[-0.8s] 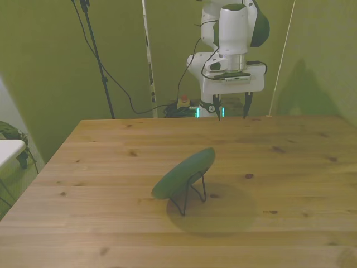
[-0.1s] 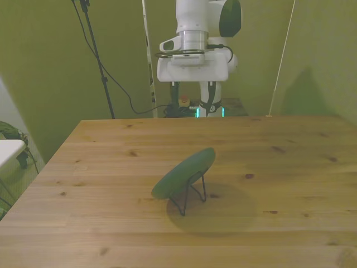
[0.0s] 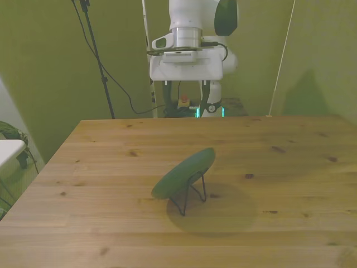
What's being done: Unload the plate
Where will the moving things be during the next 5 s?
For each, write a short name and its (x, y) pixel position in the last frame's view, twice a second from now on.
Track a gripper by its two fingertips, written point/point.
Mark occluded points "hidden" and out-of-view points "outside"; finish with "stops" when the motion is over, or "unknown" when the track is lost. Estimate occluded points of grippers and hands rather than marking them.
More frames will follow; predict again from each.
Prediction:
green plate: (184, 173) (184, 173) (184, 173) (184, 173) (184, 173) (184, 173) (182, 174) (178, 172) (190, 150) (203, 127) (236, 142)
black wire plate stand: (181, 193) (181, 193) (181, 193) (181, 193) (181, 193) (181, 193) (179, 192) (171, 188) stops
gripper: (172, 114)/(199, 115) (174, 127)/(206, 126) (177, 139)/(210, 139) (184, 152)/(217, 152) (188, 159)/(222, 160) (193, 159)/(216, 160) (198, 159)/(210, 160) (204, 159)/(204, 159) (202, 151)/(202, 151) (221, 108)/(221, 108) (272, 115)/(272, 115)

